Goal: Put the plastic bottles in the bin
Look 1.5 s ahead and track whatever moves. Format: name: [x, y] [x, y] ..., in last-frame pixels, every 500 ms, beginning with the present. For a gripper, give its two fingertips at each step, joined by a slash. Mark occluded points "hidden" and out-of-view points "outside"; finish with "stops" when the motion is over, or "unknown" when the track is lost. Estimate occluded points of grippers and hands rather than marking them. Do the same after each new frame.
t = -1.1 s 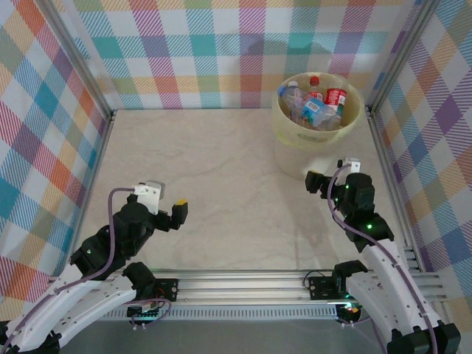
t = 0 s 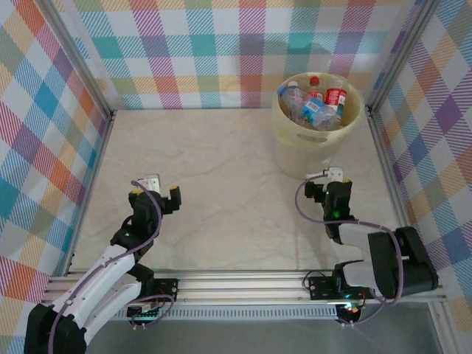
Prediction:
robot's left gripper: [143, 190]/[171, 187] [146, 187]/[173, 186] [152, 179]/[177, 178] [153, 175]/[177, 174]
robot's right gripper: [313, 179]/[340, 179] [316, 170]/[341, 172] [315, 170]/[340, 171] [313, 169]/[337, 169]

